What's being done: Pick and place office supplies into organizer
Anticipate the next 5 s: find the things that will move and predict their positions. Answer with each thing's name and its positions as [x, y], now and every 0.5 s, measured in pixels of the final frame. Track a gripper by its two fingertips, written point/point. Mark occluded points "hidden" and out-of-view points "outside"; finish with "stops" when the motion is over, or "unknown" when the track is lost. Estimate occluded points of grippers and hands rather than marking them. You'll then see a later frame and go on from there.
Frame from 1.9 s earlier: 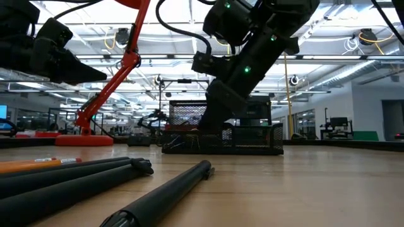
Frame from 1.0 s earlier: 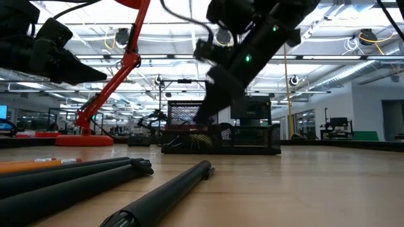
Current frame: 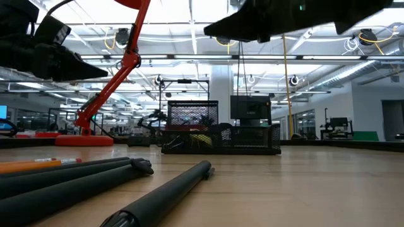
robot's left gripper: [108, 75]/[107, 75] [104, 74]/[102, 73] [93, 53]/[90, 51] [116, 24]/[114, 23] [122, 32]/[119, 31] [82, 48]/[79, 47] outside outside outside outside outside
robot's right gripper: [205, 31]/[205, 31] [208, 42]/[208, 42] [215, 36]/[215, 36] [267, 56]/[267, 56] [282, 55]/[282, 55] [290, 51]/[290, 51] [293, 51]/[293, 51] [296, 43]/[296, 43] stops

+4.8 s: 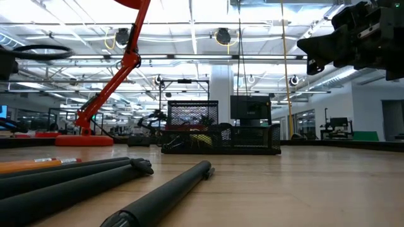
red-handled scissors: hidden hidden hidden [3, 125] [27, 101] [121, 60] [203, 125] [229, 157] stops
robot's left gripper: outside outside outside outside [40, 101]/[39, 101] [136, 41]/[136, 42] [178, 31]/[178, 31] [176, 37]/[176, 37] [146, 58]/[146, 58] [115, 53]/[115, 53] [105, 78]/[105, 78]
robot's right gripper: [297, 42]/[297, 42] [297, 45]/[297, 45] [295, 46]/[295, 46] [294, 47]/[294, 47] [294, 48]/[294, 48] [294, 48]/[294, 48] [294, 50]/[294, 50] [292, 56]/[292, 56] stops

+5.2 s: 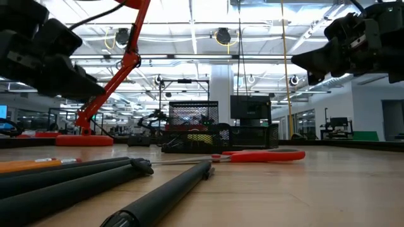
orange pencil: [24, 163] [24, 163] [24, 163] [24, 163] [24, 163] [24, 163] [24, 163] [24, 163] [26, 163] [41, 157] [74, 139]
robot's left gripper: [103, 92]/[103, 92] [100, 97]/[100, 97] [46, 69]/[46, 69] outside [50, 111]/[48, 110] [28, 144]/[21, 144] [15, 163]/[11, 168] outside [1, 199]/outside [13, 198]/[10, 201] [67, 166]/[67, 166]

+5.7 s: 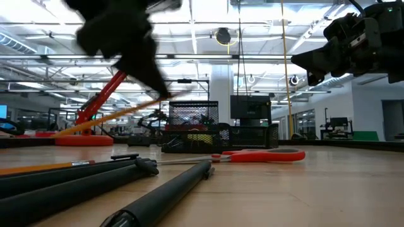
orange pencil: [120, 113] [192, 21] [215, 26] [216, 64] [212, 82] [208, 100] [205, 114] stops
robot's left gripper: [172, 98]/[172, 98] outside outside [231, 40]/[231, 39] [217, 67]/[217, 67] [220, 95]/[220, 95] [220, 97]/[220, 95] [216, 59]/[217, 54] [146, 27]/[145, 16] [36, 145]/[26, 142] [65, 146]/[65, 144]

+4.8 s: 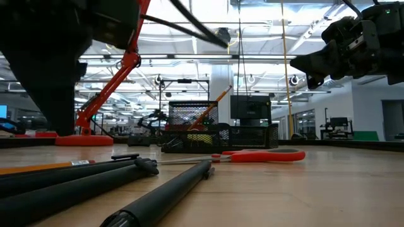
orange pencil: [42, 167] [41, 167] [41, 167] [38, 166] [36, 165] [35, 163] [78, 117] [162, 40] [190, 32] [194, 57] [198, 81]
robot's left gripper: [66, 138]/[65, 134] [50, 153]/[49, 149] [35, 193]/[25, 205] [15, 198]/outside [16, 204]/[15, 205] [34, 201]/[34, 201] [136, 99]/[136, 98] outside outside [211, 42]/[211, 42] [206, 58]/[206, 58]

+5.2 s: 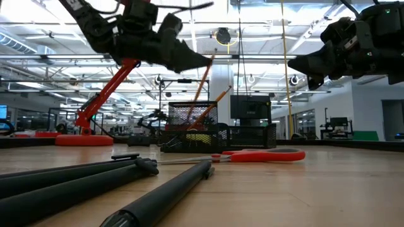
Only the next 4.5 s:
orange pencil: [199, 91] [199, 104] [199, 112] stops
black pen: [69, 170] [69, 170] [69, 170] [69, 170] [69, 170] [69, 170] [69, 170] [62, 168] [54, 165] [42, 161]
black pen: [71, 177] [71, 177] [71, 177] [71, 177] [71, 177] [71, 177] [71, 177] [69, 174] [59, 168] [45, 164]
robot's left gripper: [213, 63]/[213, 62] [216, 90]/[216, 90] [213, 97]/[213, 97] [216, 84]/[216, 82] [190, 52]/[187, 48] [127, 85]/[124, 76] [98, 126]/[81, 118] [36, 204]/[5, 204] outside outside

